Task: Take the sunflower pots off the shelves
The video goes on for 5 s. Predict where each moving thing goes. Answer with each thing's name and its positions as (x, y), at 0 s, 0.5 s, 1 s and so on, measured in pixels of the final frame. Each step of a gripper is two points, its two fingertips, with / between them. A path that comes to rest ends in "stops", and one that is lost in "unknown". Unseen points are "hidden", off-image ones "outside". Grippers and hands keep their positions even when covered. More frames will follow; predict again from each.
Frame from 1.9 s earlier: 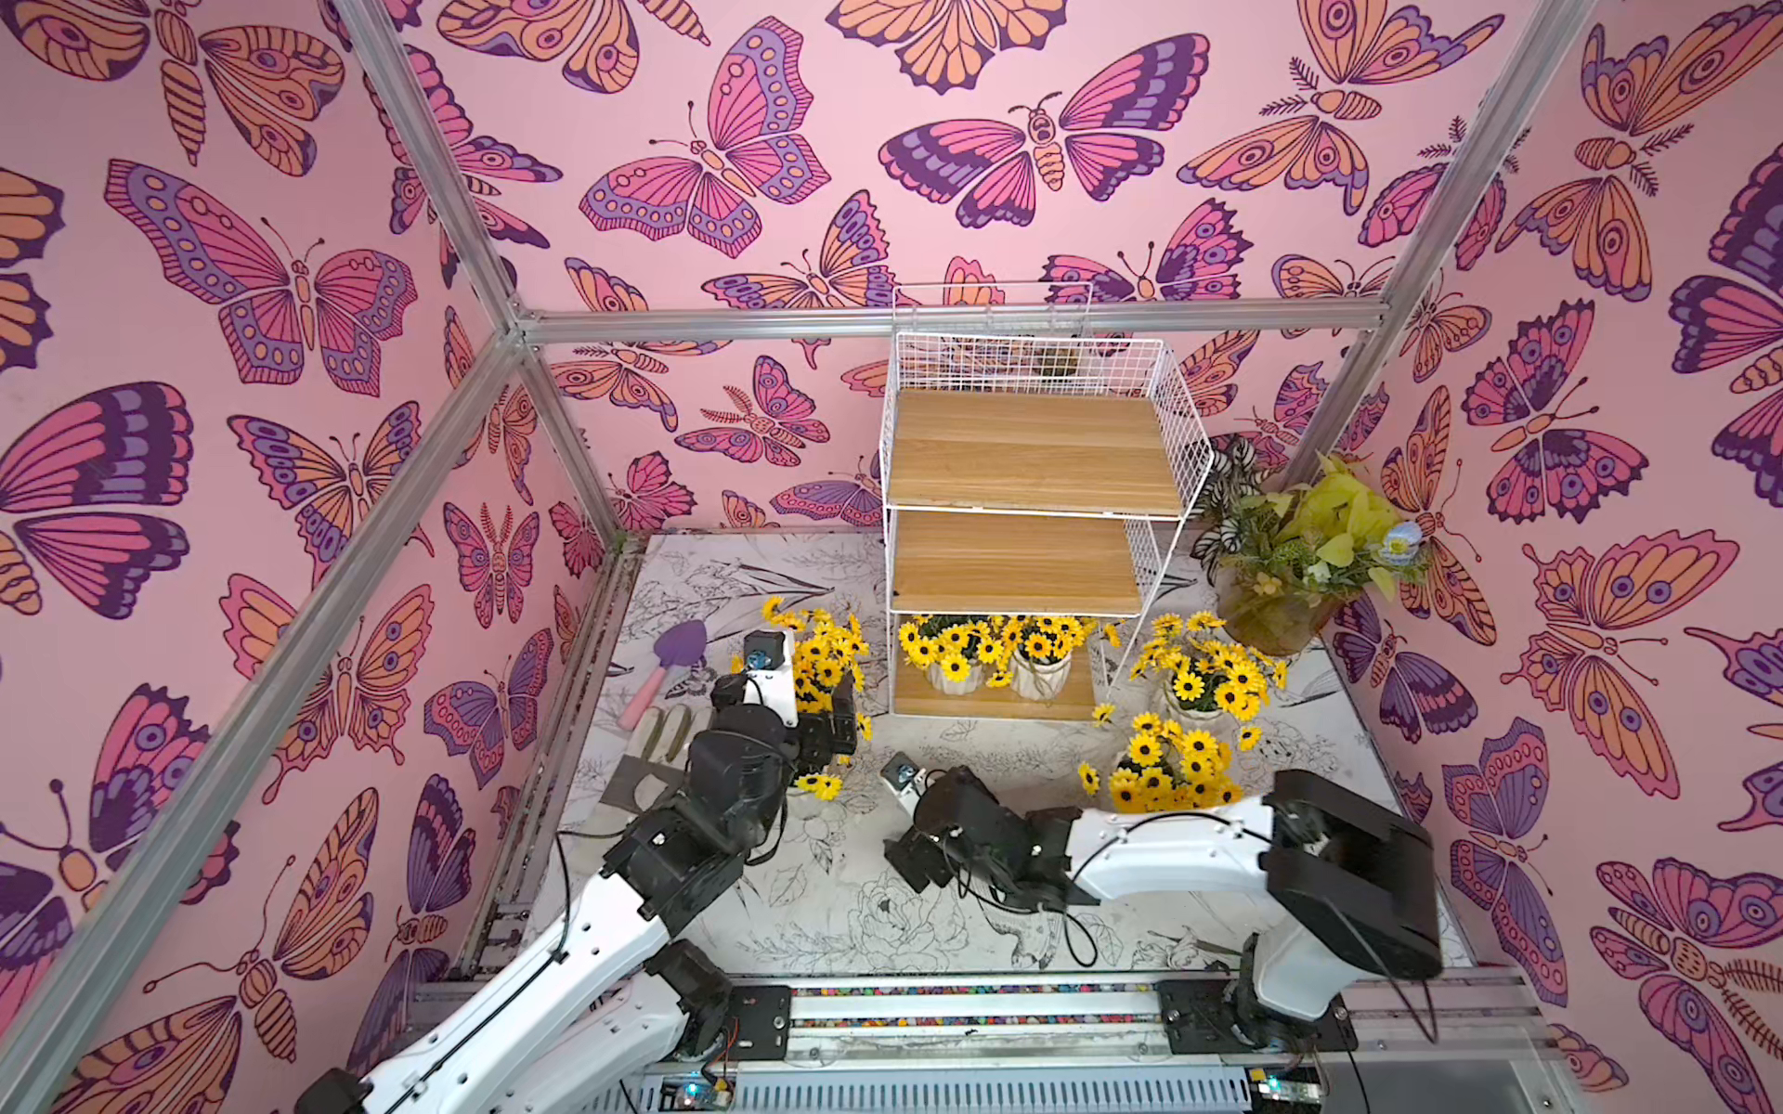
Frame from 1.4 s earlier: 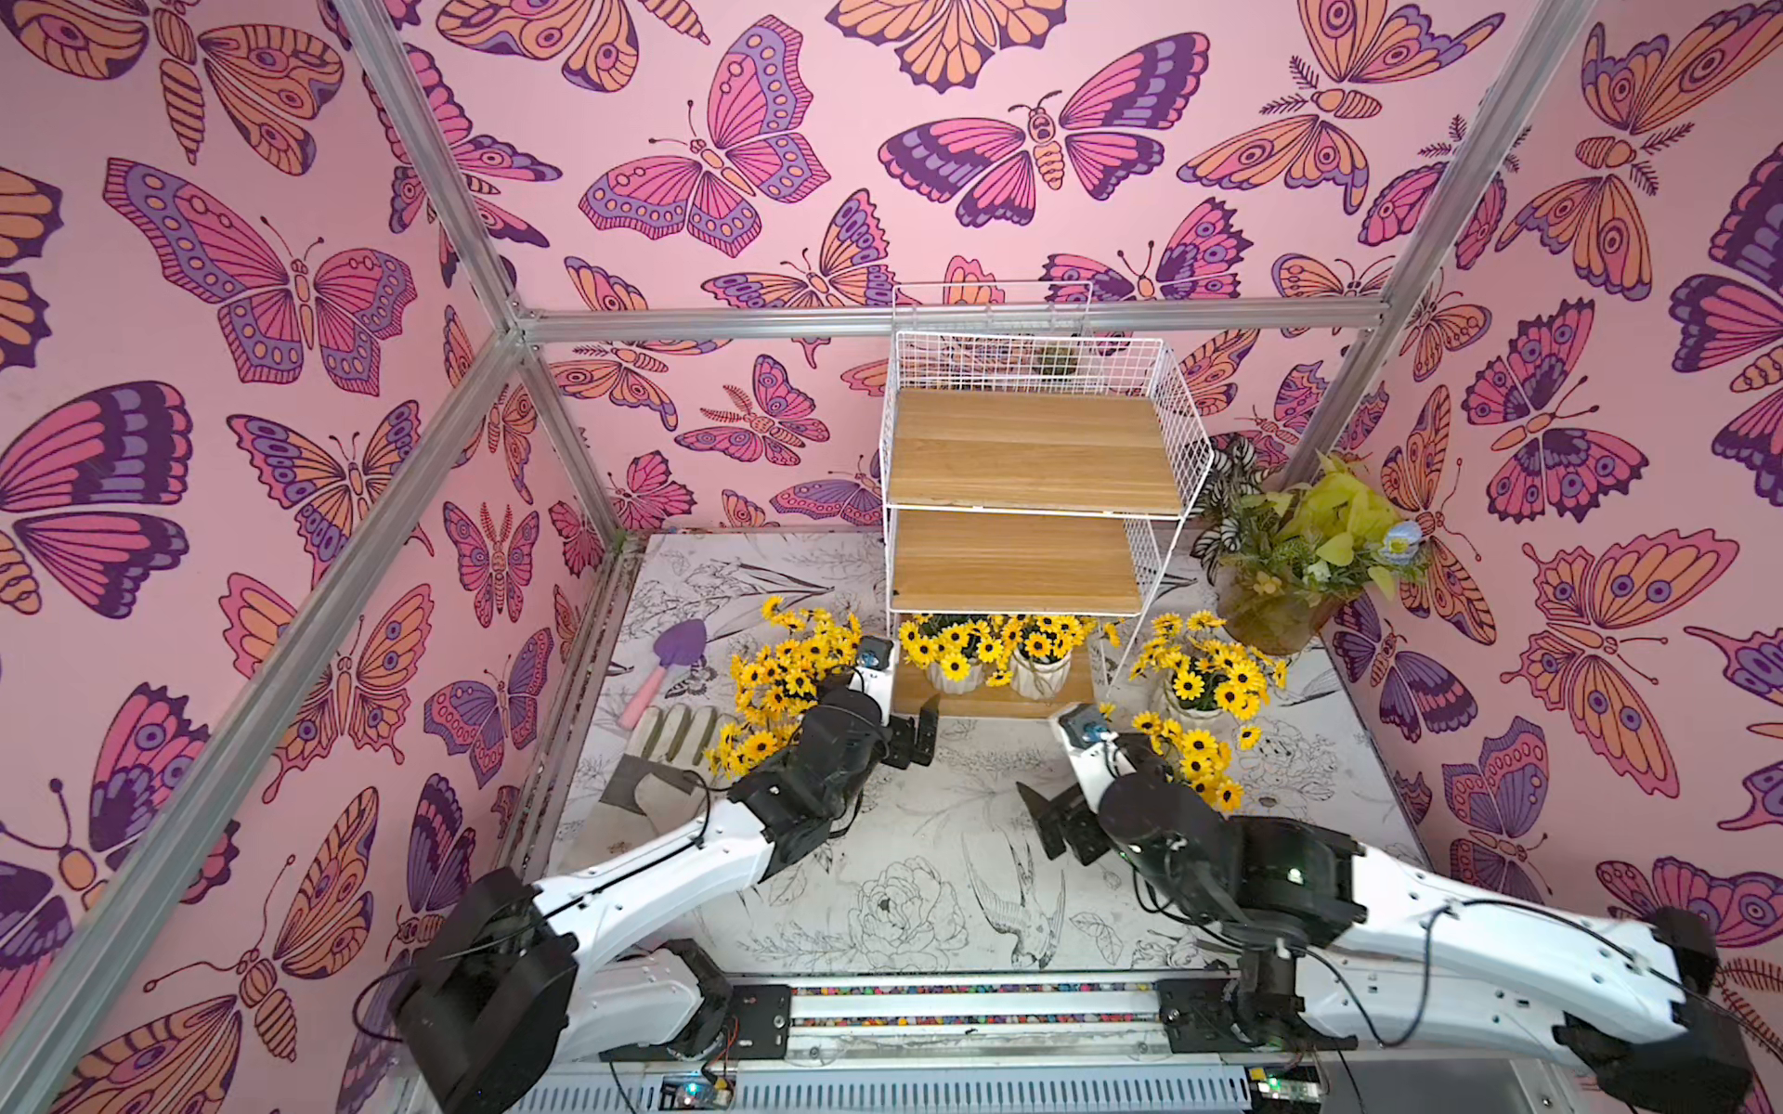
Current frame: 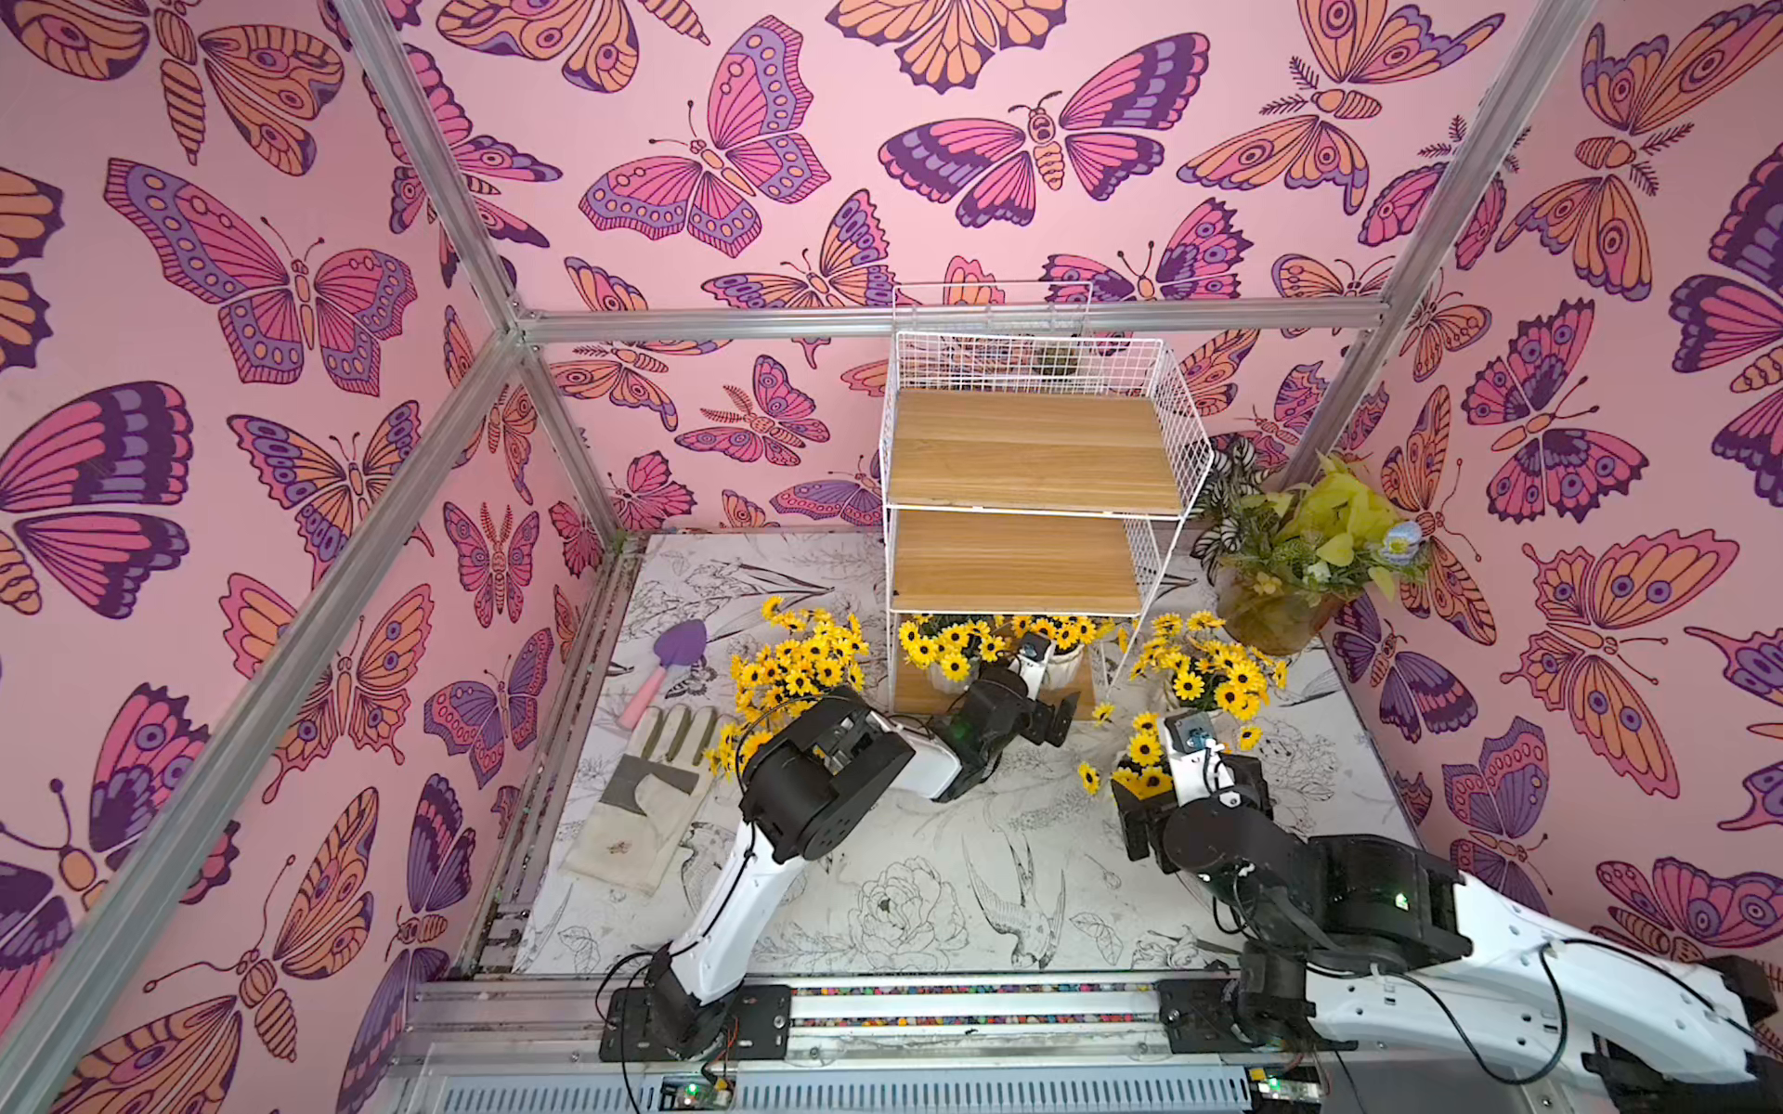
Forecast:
sunflower pot: (1048, 646) (1056, 634) (1065, 619) stops
robot's left gripper: (1022, 665)/(1079, 695) (1034, 646)/(1093, 668) (1039, 631)/(1096, 648) (1056, 652)/(1104, 672) (1046, 680)/(1103, 710) (1001, 712)/(1063, 740) (974, 682)/(1042, 697) (938, 657)/(1003, 665) stops

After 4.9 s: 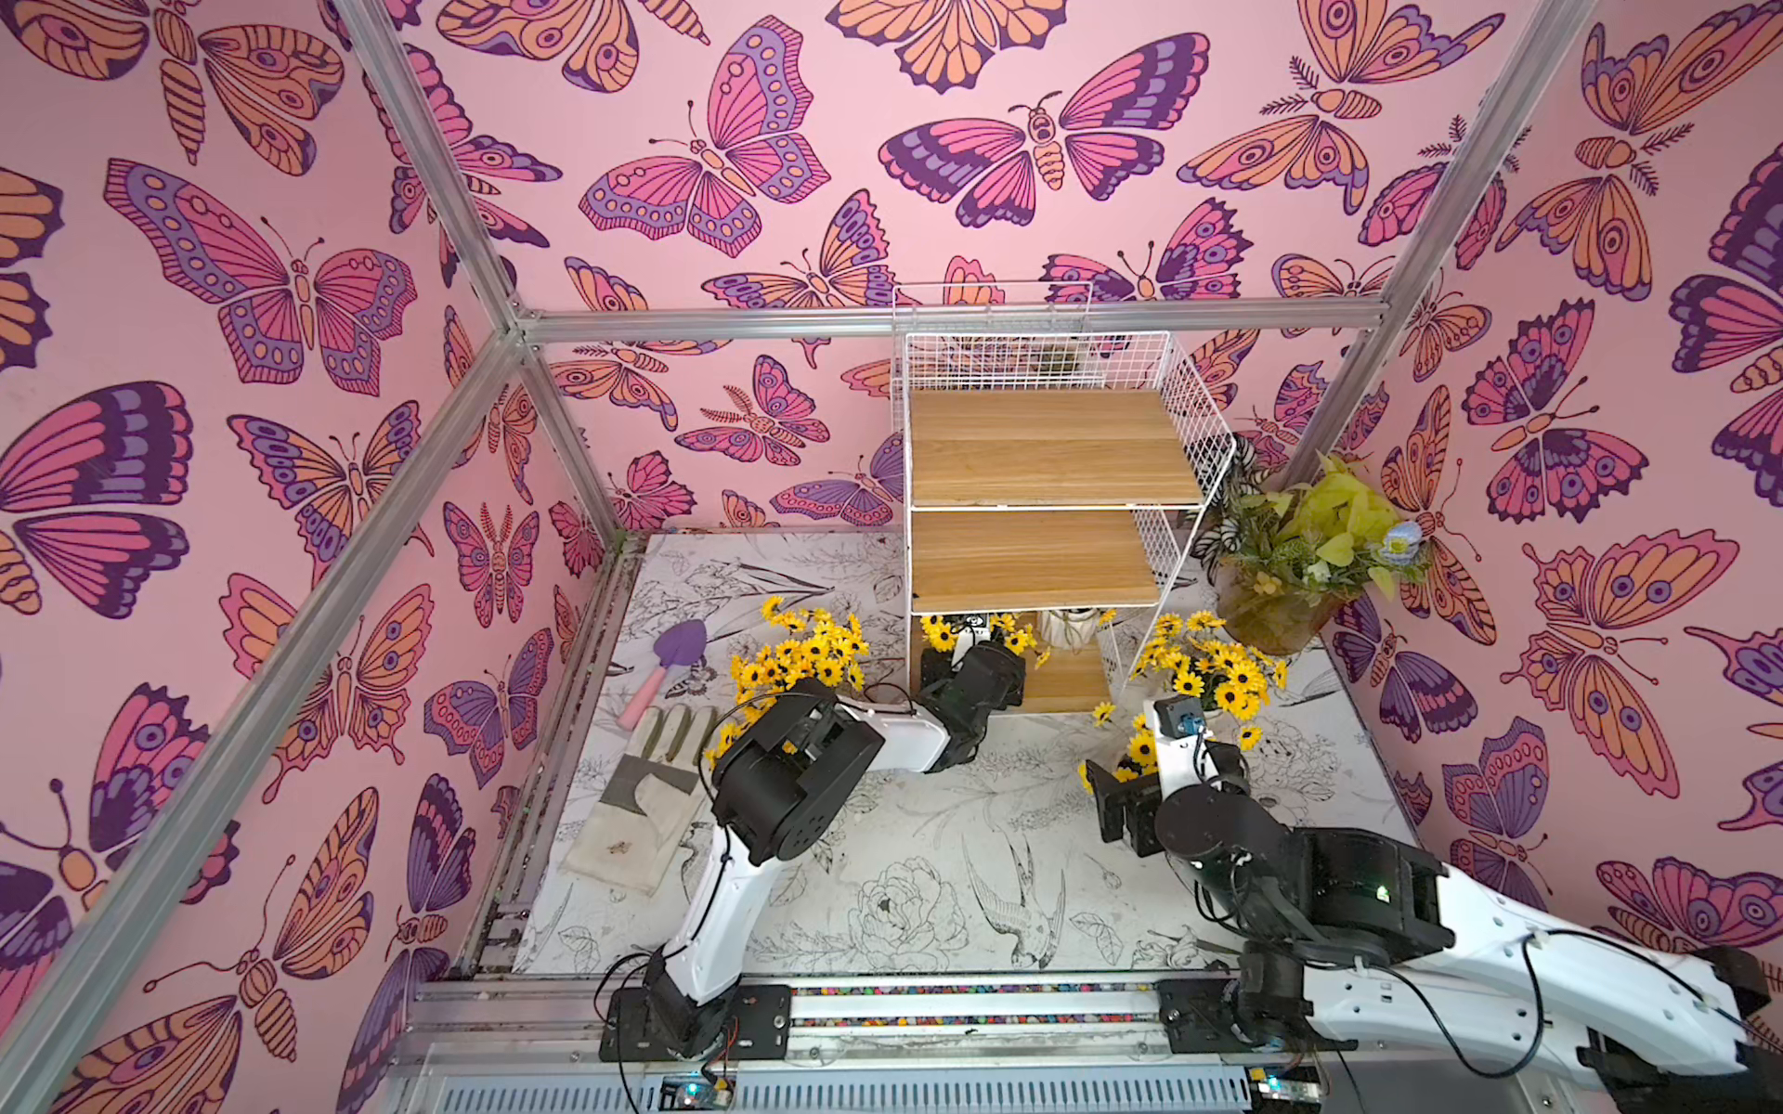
sunflower pot: (975, 638) (1006, 635) (1015, 630) (1020, 619) (1029, 609) (1026, 616) (1016, 629) (1011, 637) (1020, 634) (1030, 631) (1035, 628)
robot's left gripper: (947, 652)/(1009, 658) (959, 660)/(1006, 668) (972, 671)/(1033, 690) (984, 626)/(1048, 643) (989, 611)/(1051, 625) (992, 615)/(1038, 626) (975, 644)/(1020, 657) (976, 653)/(1038, 673) (993, 643)/(1040, 661) (973, 664)/(1034, 688) (995, 628)/(1057, 651)

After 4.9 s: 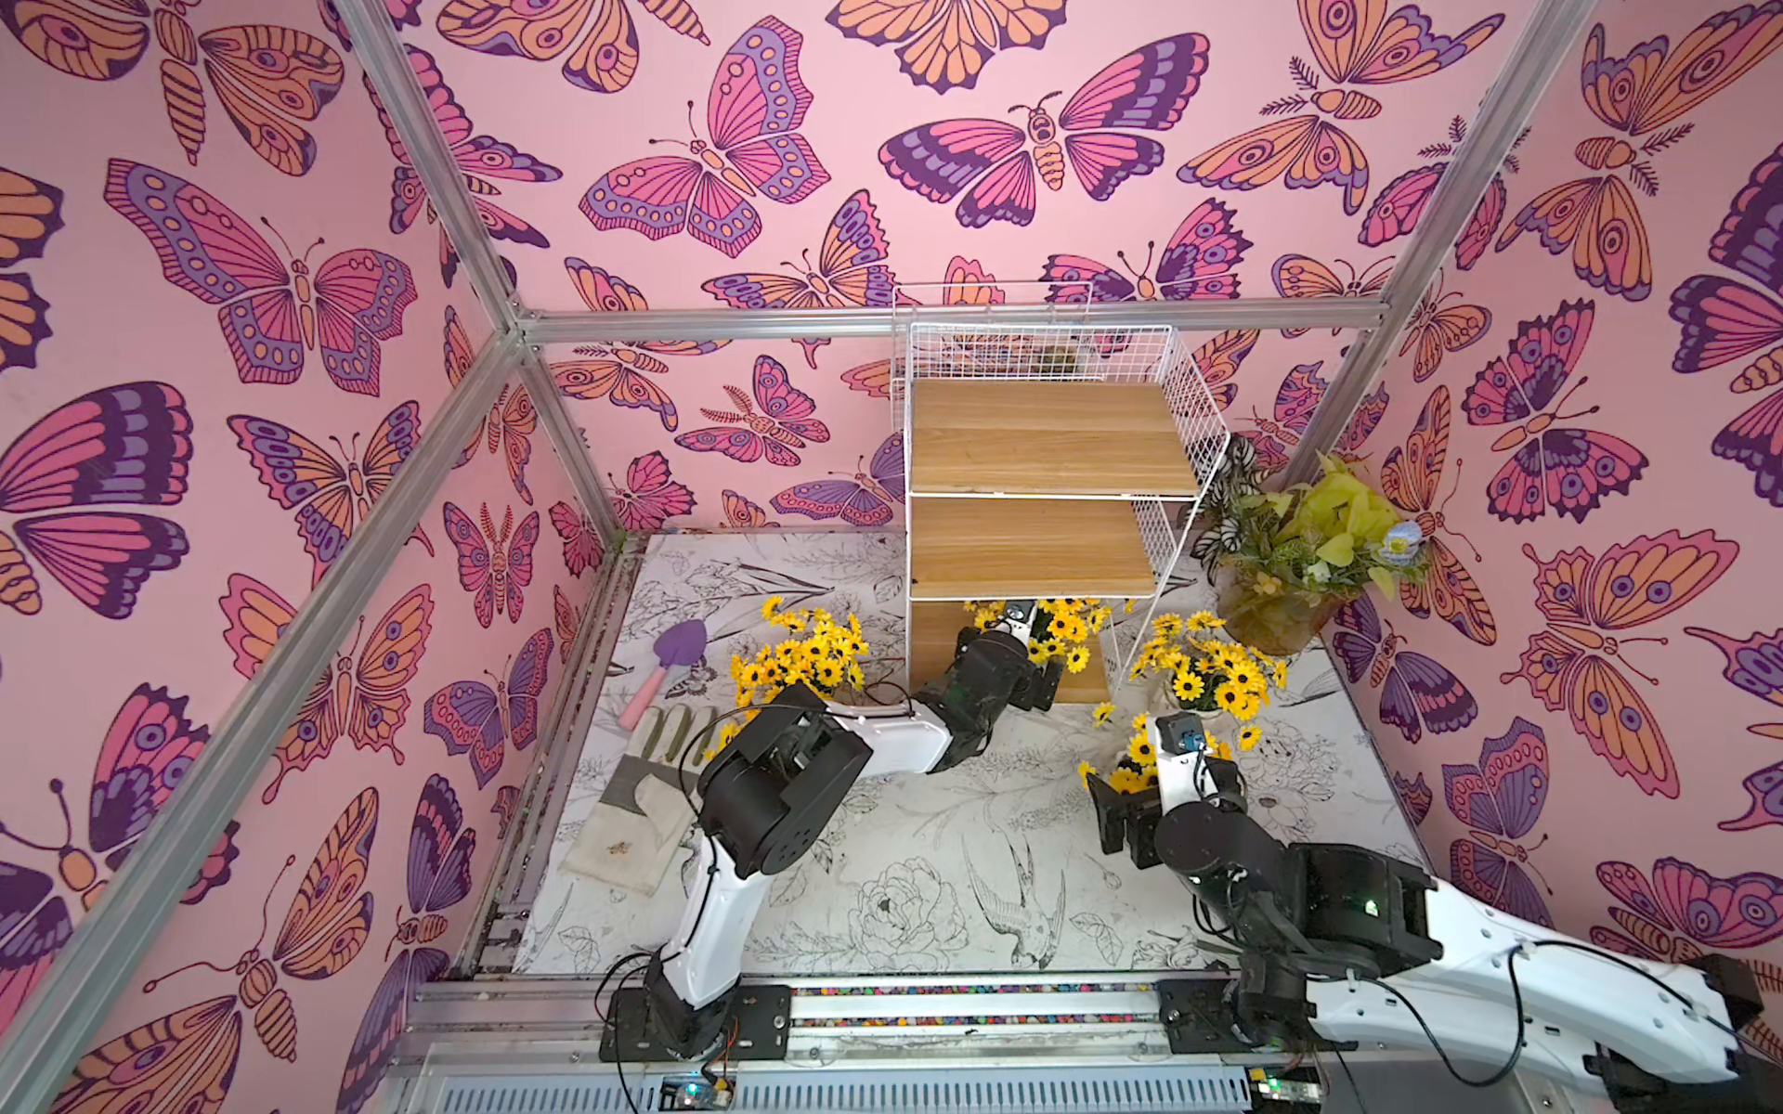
sunflower pot: (1034, 629) (1038, 622) (1039, 618) (1034, 632) (1022, 693) (963, 726) (904, 758) (880, 772) stops
robot's left gripper: (994, 633)/(1055, 657) (997, 624)/(1057, 647) (1009, 614)/(1059, 632) (1002, 631)/(1052, 652) (987, 695)/(1038, 725) (924, 736)/(979, 767) (858, 753)/(918, 777) (832, 773)/(892, 795) (841, 770)/(909, 792) (833, 767)/(904, 785) (827, 783)/(897, 806)
robot's right gripper: (1089, 778)/(1168, 758) (1084, 780)/(1164, 759) (1080, 780)/(1160, 761) (1082, 780)/(1162, 760) (1079, 763)/(1161, 744) (1053, 732)/(1134, 714) (999, 703)/(1073, 689) (995, 675)/(1064, 669) (1006, 646)/(1070, 644) (1008, 648)/(1071, 649) (1019, 674)/(1082, 676)

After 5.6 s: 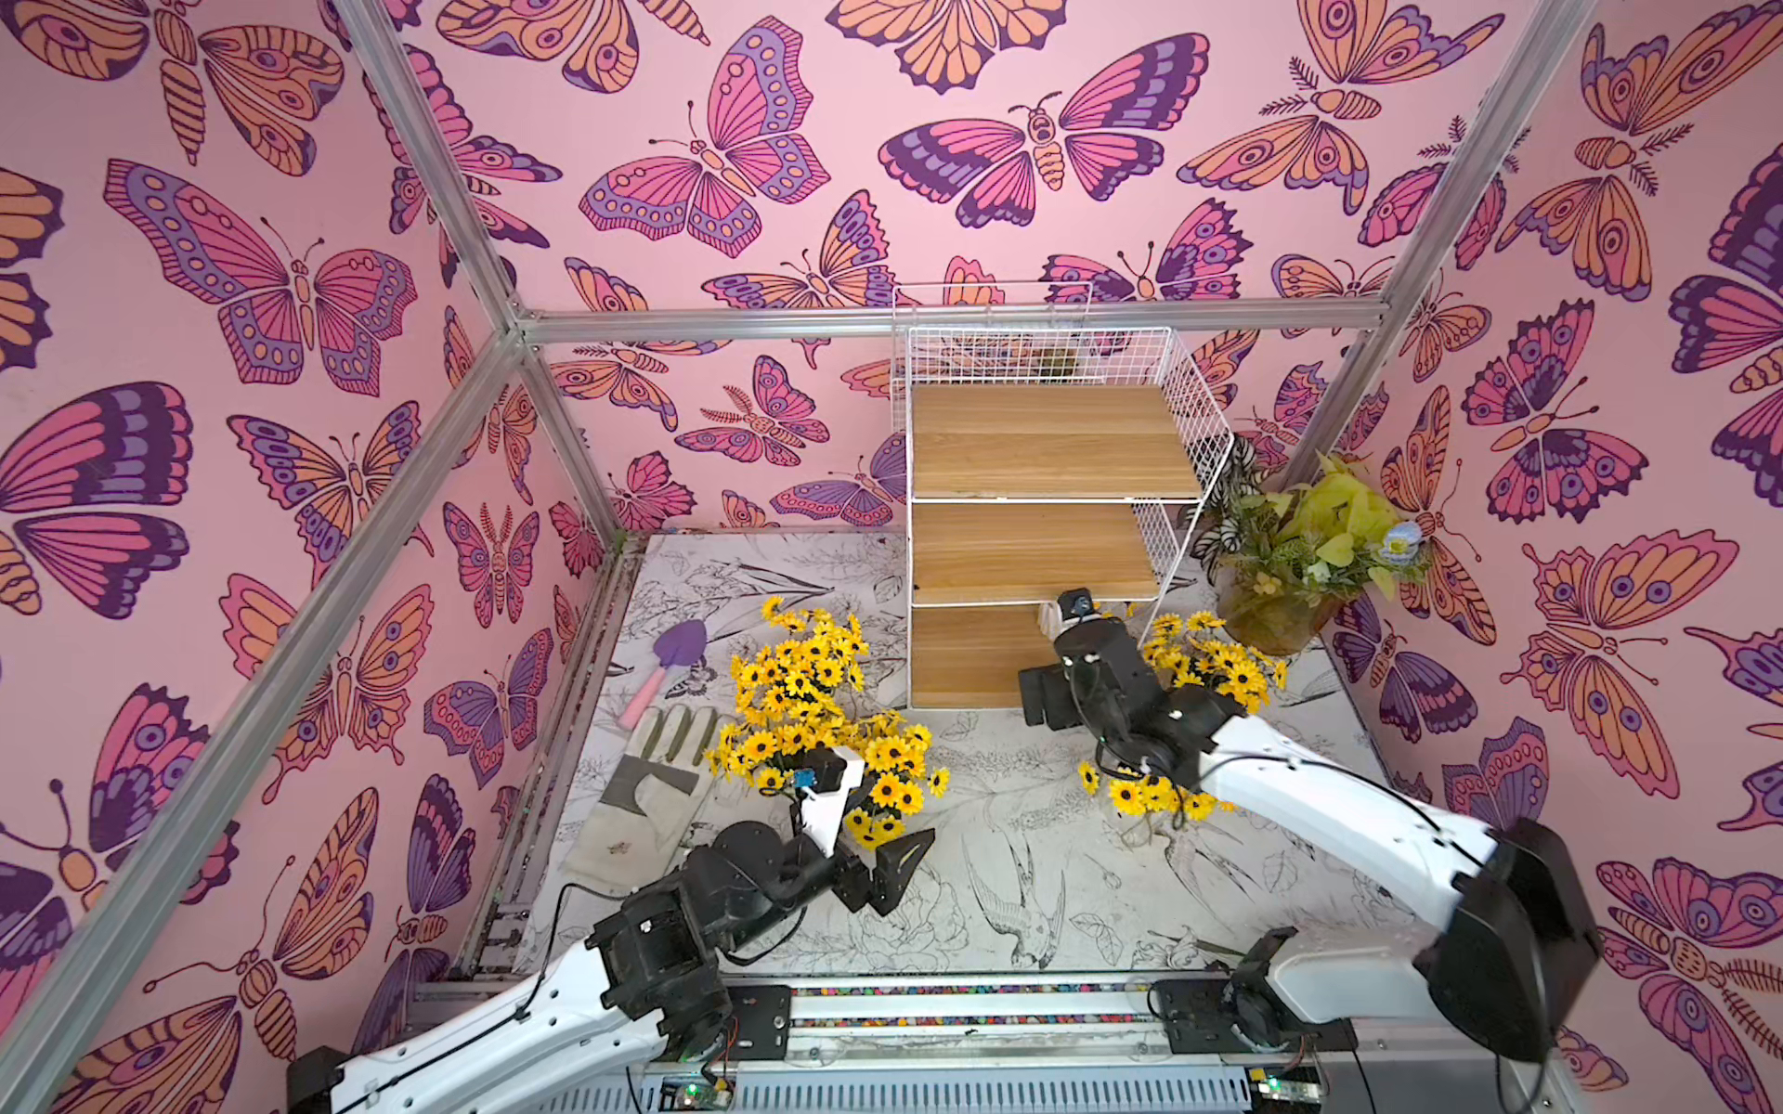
robot's left gripper: (873, 780)/(931, 828) (969, 719)/(1031, 773) (1026, 709)/(1085, 753) (1029, 641)/(1087, 670) (1039, 626)/(1094, 650) (1056, 617)/(1108, 641) (1067, 613)/(1119, 638) (1025, 611)/(1082, 625) (1029, 607)/(1085, 619) (1039, 612)/(1093, 616) (1049, 604)/(1102, 606)
robot's right gripper: (1026, 677)/(1097, 664) (1070, 698)/(1145, 680) (1122, 723)/(1203, 705) (1134, 729)/(1216, 715) (1133, 727)/(1215, 717) (1118, 724)/(1199, 713) (1107, 722)/(1186, 712) (1112, 705)/(1195, 696) (1151, 634)/(1235, 639) (1163, 605)/(1243, 617) (1157, 595)/(1234, 608)

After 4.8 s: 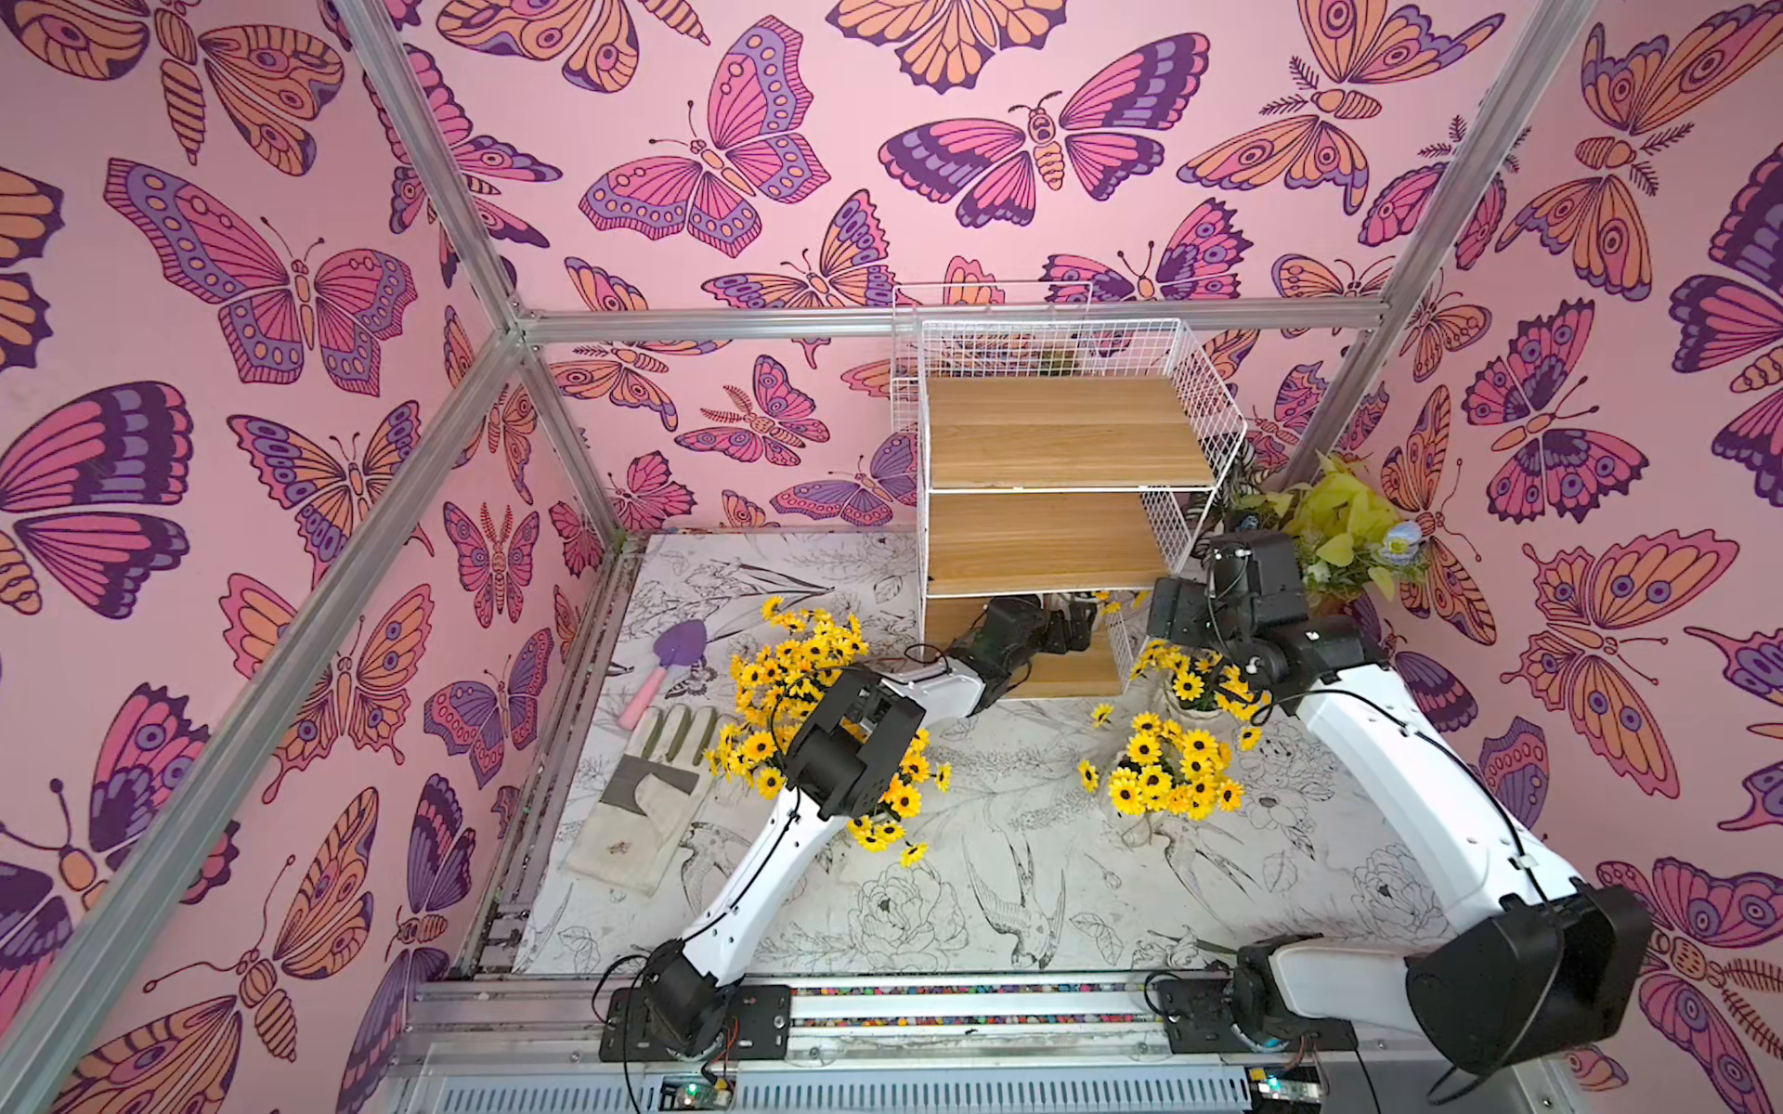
sunflower pot: (1081, 590) (1081, 590) (1087, 590) (1087, 590) (1087, 590) (1087, 591) (1087, 593) (1085, 600) (1084, 623) (1099, 642) (1104, 639)
robot's left gripper: (1043, 606)/(1095, 608) (1051, 602)/(1105, 606) (1060, 599)/(1108, 607) (1047, 617)/(1091, 627) (1051, 593)/(1105, 606) (1062, 593)/(1115, 611) (1065, 592)/(1112, 609) (1064, 598)/(1109, 617) (1052, 632)/(1097, 655) (1059, 652)/(1110, 683) (1072, 643)/(1119, 671)
robot's right gripper: (1161, 598)/(1240, 611) (1153, 595)/(1230, 609) (1149, 595)/(1224, 610) (1147, 600)/(1222, 615) (1146, 599)/(1220, 615) (1145, 601)/(1218, 616) (1141, 602)/(1213, 619) (1140, 608)/(1212, 625) (1137, 611)/(1208, 627) (1134, 622)/(1205, 637) (1135, 627)/(1206, 641)

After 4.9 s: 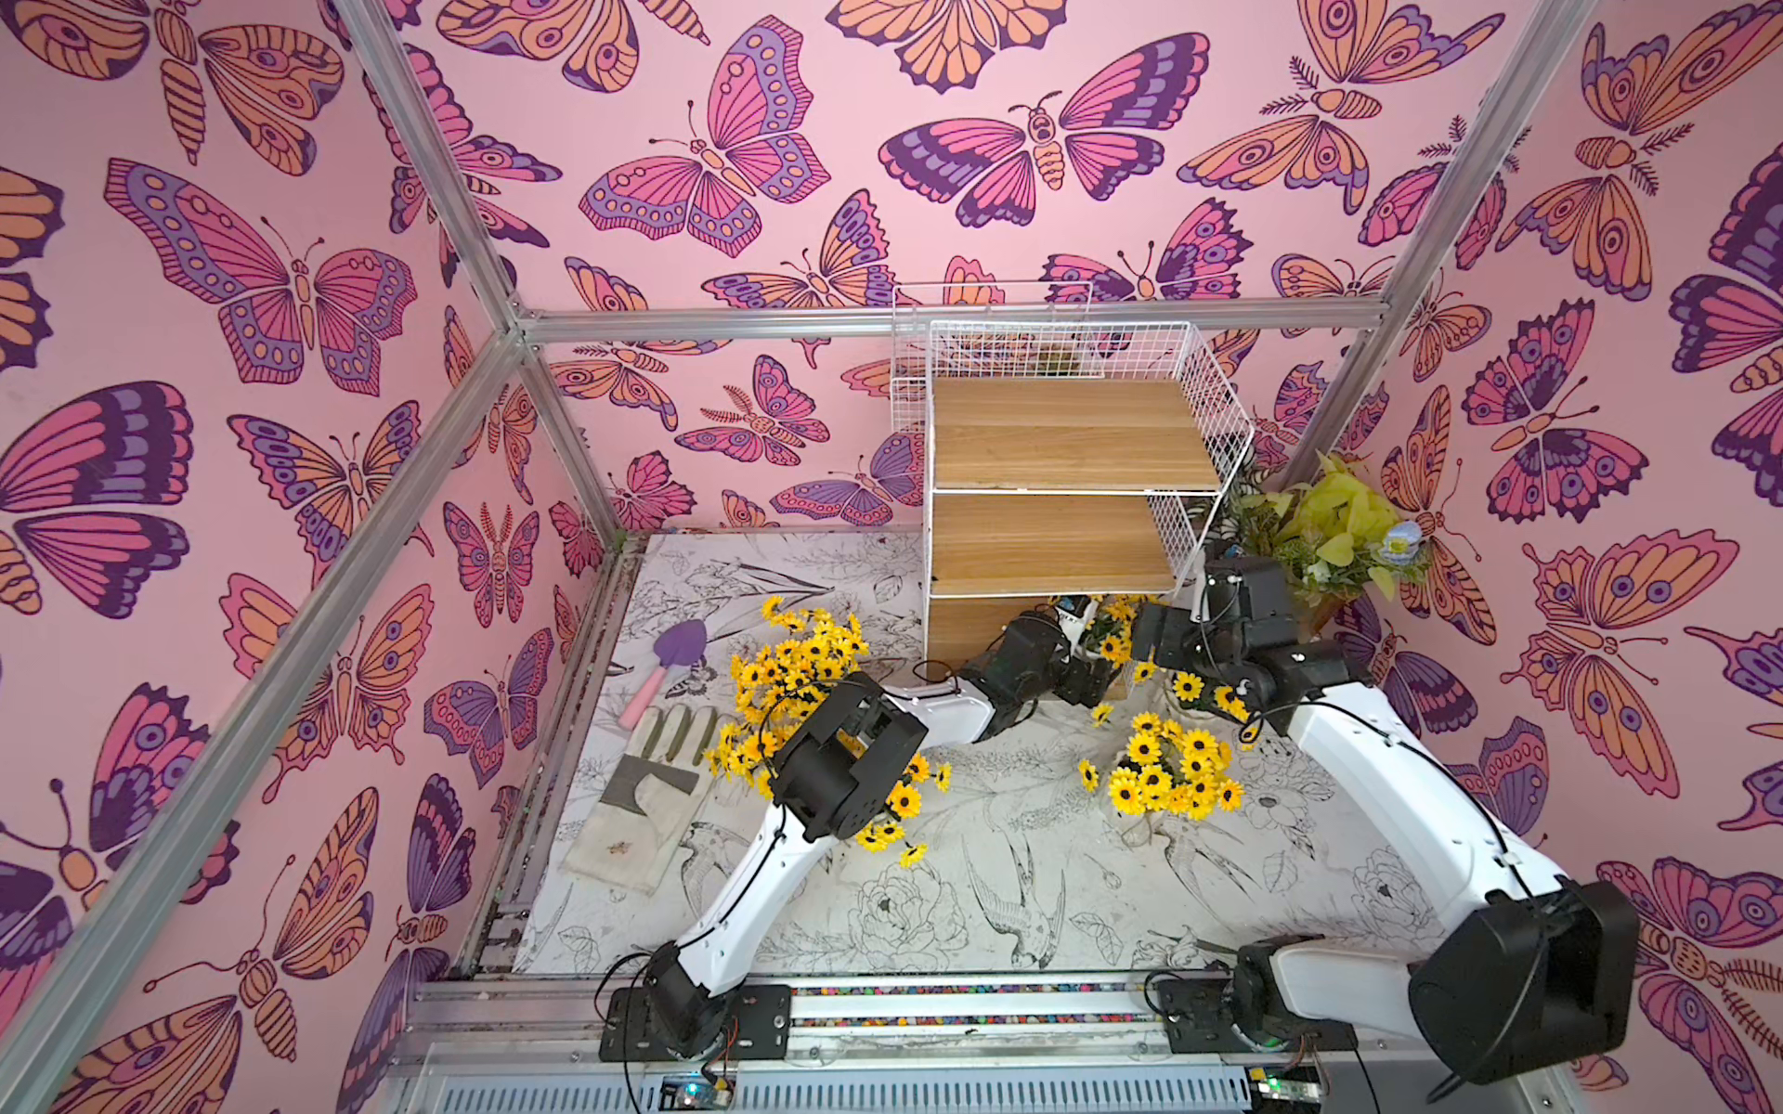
sunflower pot: (1106, 635) (1095, 654) (1087, 694) (1070, 746) (1053, 771) stops
robot's left gripper: (1073, 643)/(1121, 670) (1056, 660)/(1103, 692) (1040, 696)/(1087, 734) (1021, 747)/(1069, 791) (1010, 771)/(1064, 822) (1011, 748)/(1071, 798) (965, 719)/(1038, 767) (720, 648)/(801, 630) (599, 690)/(668, 651) (665, 698)/(734, 683) (686, 688)/(754, 682)
robot's right gripper: (1135, 624)/(1206, 638) (1134, 633)/(1205, 646) (1143, 623)/(1217, 631) (1145, 628)/(1219, 636) (1154, 637)/(1229, 645) (1175, 650)/(1255, 660) (1242, 668)/(1331, 693) (1319, 705)/(1404, 750) (1334, 727)/(1409, 777) (1267, 718)/(1335, 758) (1206, 688)/(1274, 708)

